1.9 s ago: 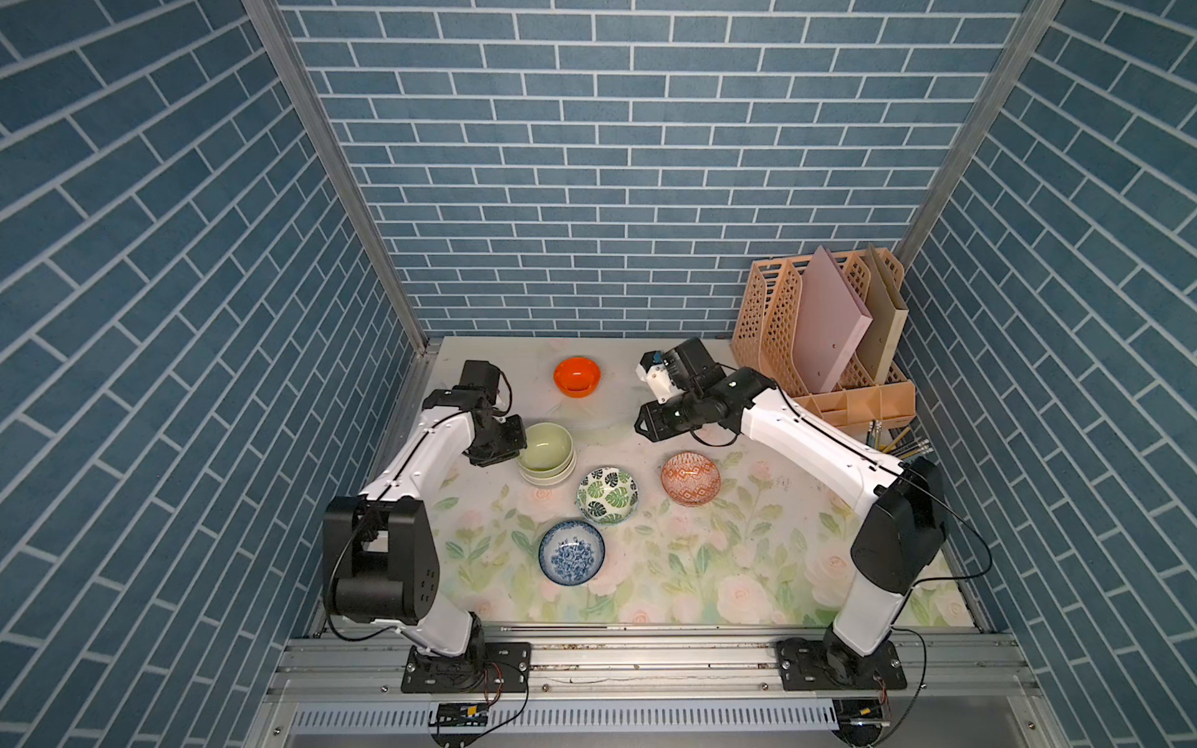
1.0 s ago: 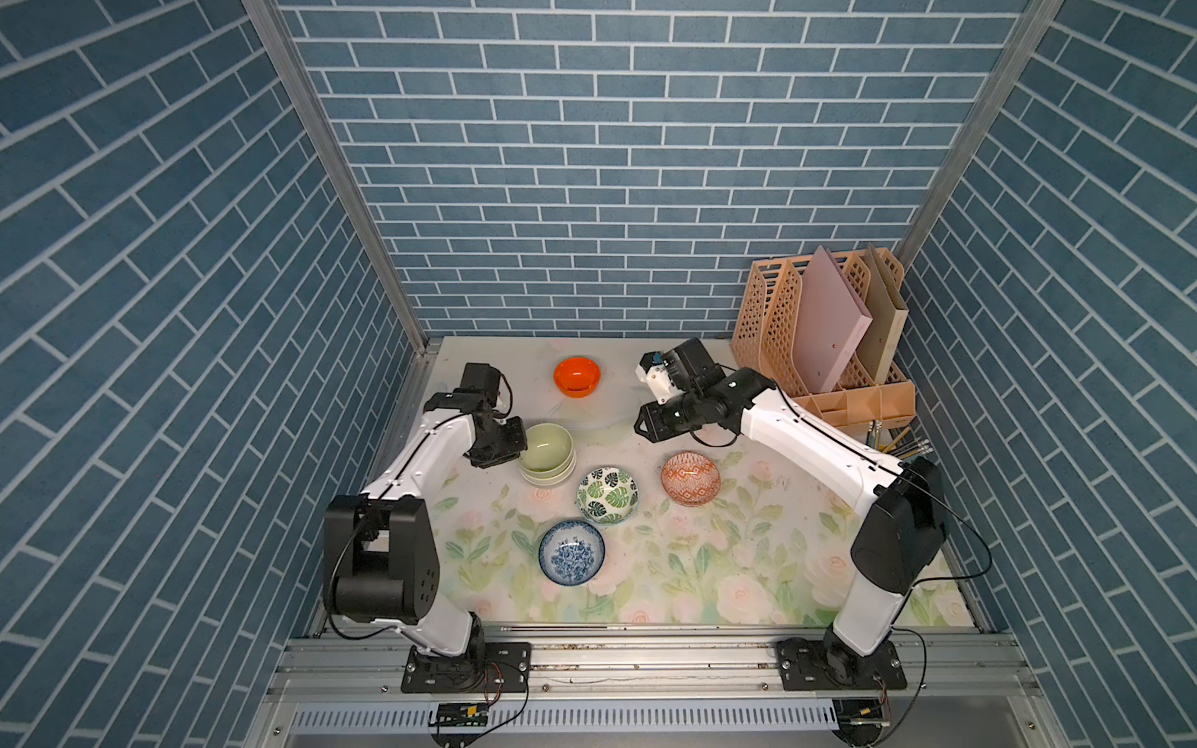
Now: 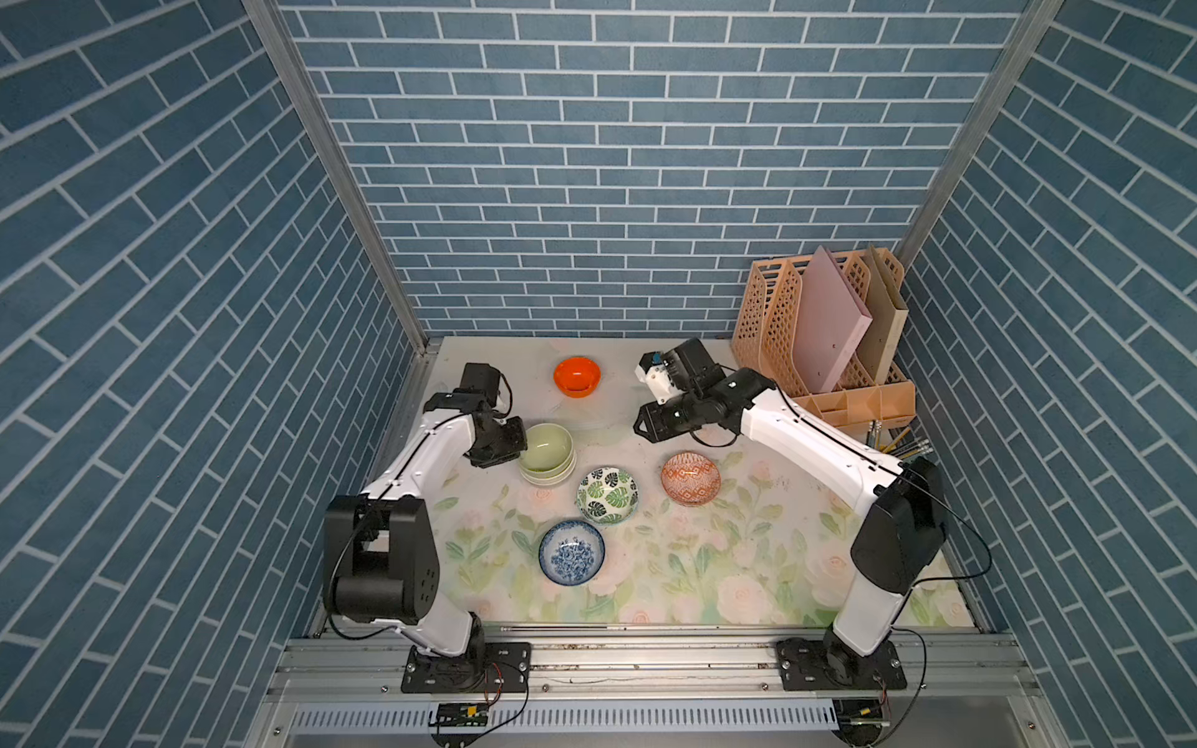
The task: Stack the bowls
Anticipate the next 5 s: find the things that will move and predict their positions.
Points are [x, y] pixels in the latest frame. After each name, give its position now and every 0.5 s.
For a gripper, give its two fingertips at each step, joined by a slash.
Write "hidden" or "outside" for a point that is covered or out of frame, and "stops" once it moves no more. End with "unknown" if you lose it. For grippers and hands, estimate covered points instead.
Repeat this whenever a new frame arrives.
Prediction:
robot's left gripper: [516, 454]/[519, 453] [505, 448]/[527, 441] [492, 430]/[516, 422] [494, 452]/[518, 444] [494, 463]/[518, 454] stops
robot's right gripper: [635, 430]/[649, 425] [634, 430]/[649, 425] [626, 423]/[642, 418] [607, 400]/[623, 396] [601, 386]/[615, 385] [592, 384]/[604, 385] [590, 384]/[602, 385] [587, 377]/[600, 380] [589, 364]/[601, 368] [590, 375]/[601, 378] [591, 377]/[599, 379]

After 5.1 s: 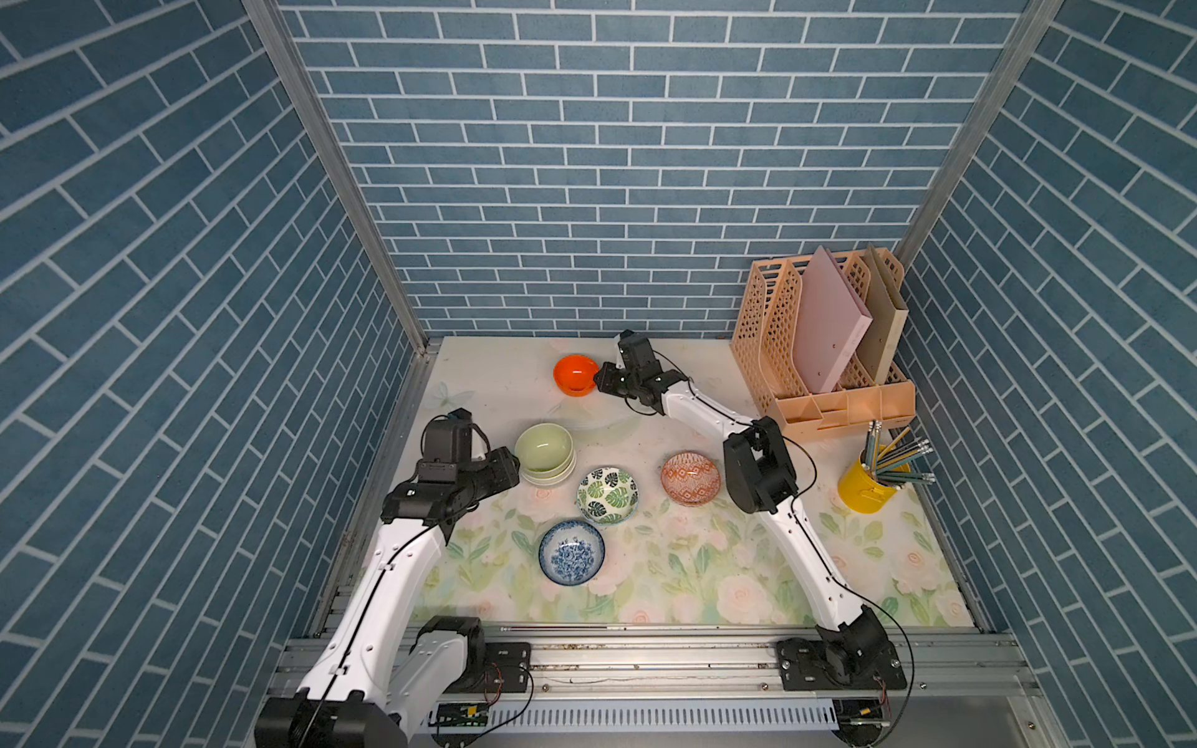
orange bowl: [576, 376] [578, 378] [578, 380] [580, 383] [584, 387] [602, 368] [618, 405] [625, 418] [616, 424] [606, 427] [564, 424]
robot's left gripper: [494, 472]/[518, 462] [494, 472]/[518, 462] [494, 472]/[518, 462] [494, 472]/[518, 462] [494, 469]/[518, 460] [510, 407]/[536, 398] [573, 418]/[599, 415] [578, 423]/[598, 422] [585, 424]/[593, 424] [578, 427]/[582, 427] [532, 426]/[536, 425]
robot's right gripper: [592, 377]/[598, 379] [593, 380]/[598, 381] [594, 382]/[598, 384] [596, 387]/[598, 387] [600, 388]/[603, 389] [624, 370]/[626, 370] [644, 403]/[647, 403] [647, 411]/[650, 410] [641, 414]/[644, 414] [627, 416]/[644, 411] [644, 408]/[668, 400]

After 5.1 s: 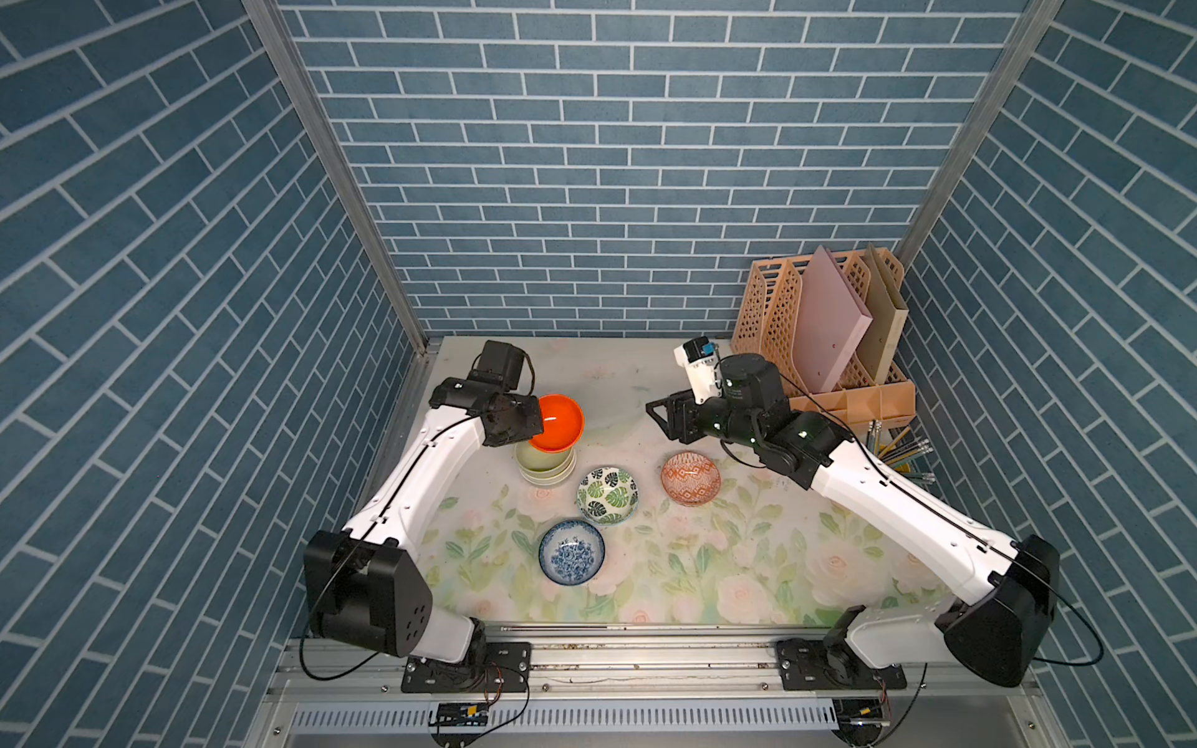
orange bowl: [554, 423] [546, 439] [544, 444] stops
robot's left gripper: [526, 429]/[530, 428] [519, 449]/[522, 448] [517, 450]/[521, 449] [516, 452]/[520, 451] [513, 453]/[522, 451] [513, 453]/[521, 451] [515, 451]/[518, 450] [515, 452]/[520, 451] [506, 450]/[525, 445] [497, 476]/[519, 467] [512, 518]/[533, 509]
robot's right gripper: [648, 407]/[672, 399] [645, 426]/[667, 418] [643, 432]/[664, 424] [642, 434]/[662, 426] [642, 435]/[662, 427] [641, 435]/[662, 427] [641, 436]/[661, 427] [641, 436]/[661, 428] [640, 437]/[661, 429] [646, 439]/[670, 429] [633, 489]/[652, 478]

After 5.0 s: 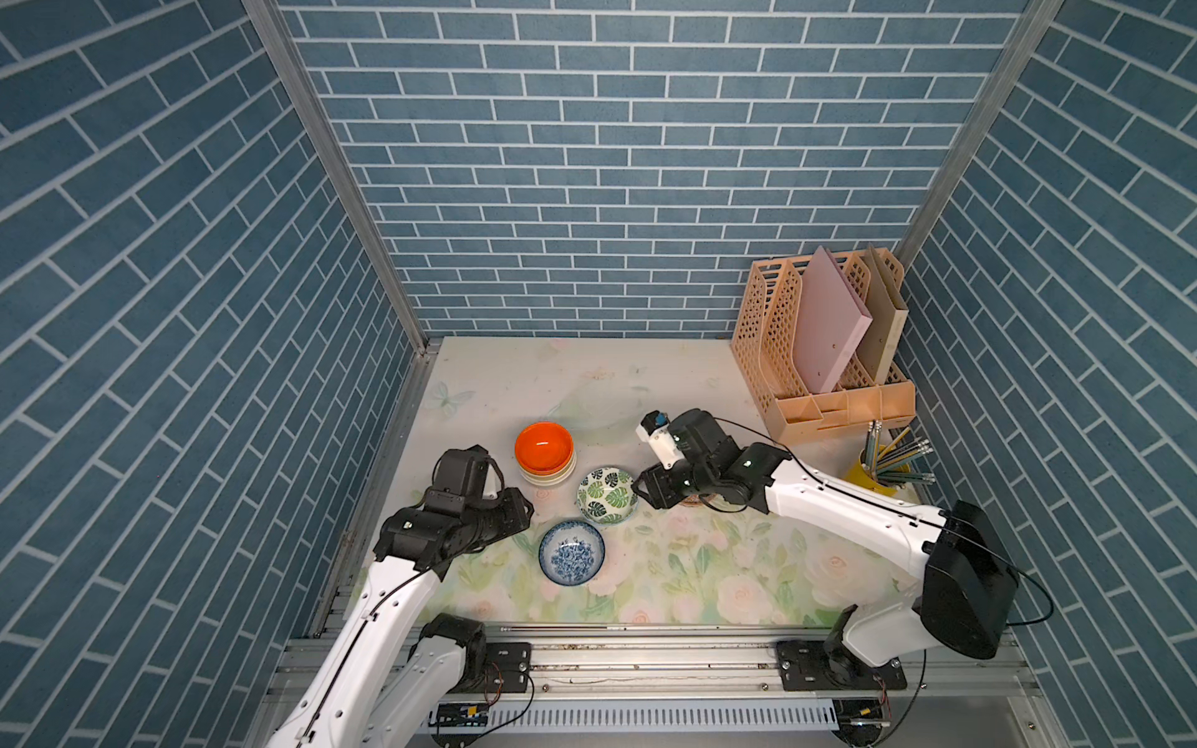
red patterned bowl: [690, 479] [690, 478] [690, 477] [690, 477] [687, 479] [685, 481] [671, 464] [660, 466] [653, 466] [641, 471] [629, 476]
robot's left gripper: [512, 518]/[533, 509] [514, 515]/[534, 506] [513, 518]/[534, 509] [513, 519]/[534, 510] [513, 518]/[534, 509] [516, 505]/[536, 497] [559, 476]/[578, 471] [611, 463]/[630, 461] [615, 469]/[629, 468] [613, 471]/[617, 471] [601, 479]/[605, 478]
robot's right gripper: [633, 489]/[652, 478] [631, 508]/[650, 496] [711, 467]/[728, 464] [712, 474]/[725, 472] [713, 478]/[718, 477] [709, 473]/[712, 473] [696, 455]/[699, 454] [684, 456]/[686, 455] [676, 454]/[678, 453] [668, 456]/[670, 456] [654, 458]/[677, 451]

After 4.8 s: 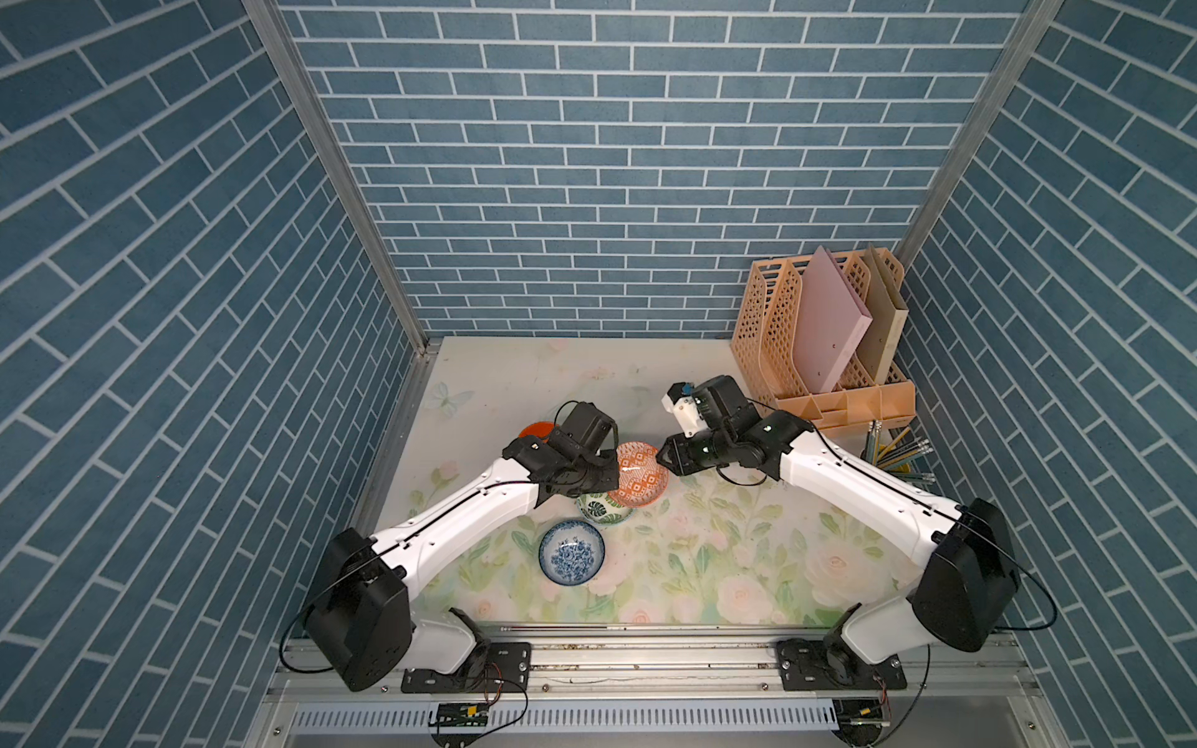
red patterned bowl: [634, 475] [621, 479] [610, 488] stops
robot's left gripper: [607, 475]/[611, 475] [591, 480]/[595, 480] [583, 491]/[587, 491] [584, 491]/[588, 491] [579, 491]/[598, 489] [578, 487]/[594, 485] [553, 478]/[572, 475] [519, 496]/[539, 490] [525, 529]/[544, 523] [538, 545]/[547, 542] [542, 548]/[552, 545]
robot's right gripper: [658, 459]/[670, 455] [668, 439]/[693, 433] [676, 443]/[700, 438] [674, 446]/[698, 441] [672, 447]/[696, 442] [669, 453]/[692, 447] [630, 490]/[651, 479] [602, 539]/[620, 527] [600, 546]/[616, 535] [603, 530]/[618, 519] [623, 513]/[639, 504]

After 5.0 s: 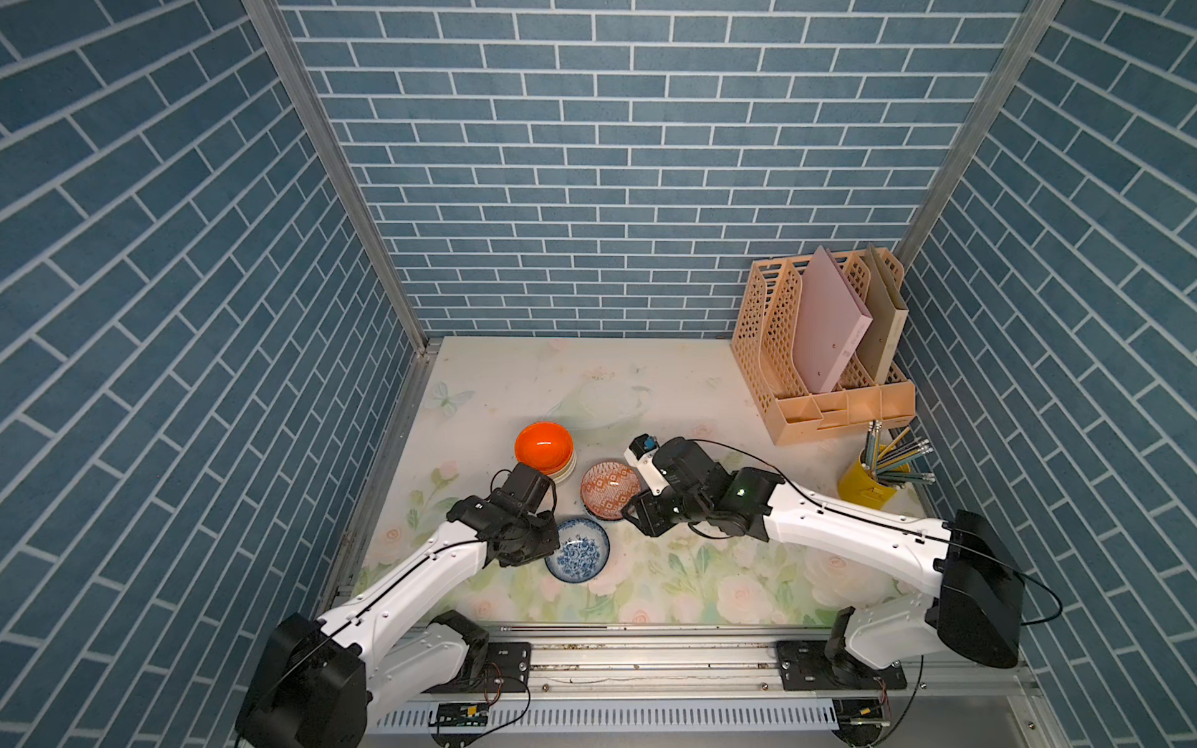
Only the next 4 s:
blue patterned bowl: [576, 550] [581, 525] [590, 499] [610, 475] stops
robot's left gripper: [542, 548]/[552, 545] [546, 558]/[550, 556] [560, 501]/[564, 500] [581, 479]/[584, 478] [584, 479]/[589, 478] [579, 481]/[591, 479] [536, 456]/[568, 449] [445, 480]/[493, 461] [443, 451]/[491, 438]
robot's right gripper: [623, 513]/[639, 504] [628, 514]/[643, 505] [648, 494]/[663, 488] [671, 483]/[686, 478] [671, 484]/[686, 479] [671, 484]/[686, 479] [693, 459]/[719, 453] [793, 447]/[843, 454] [795, 443]/[843, 448]

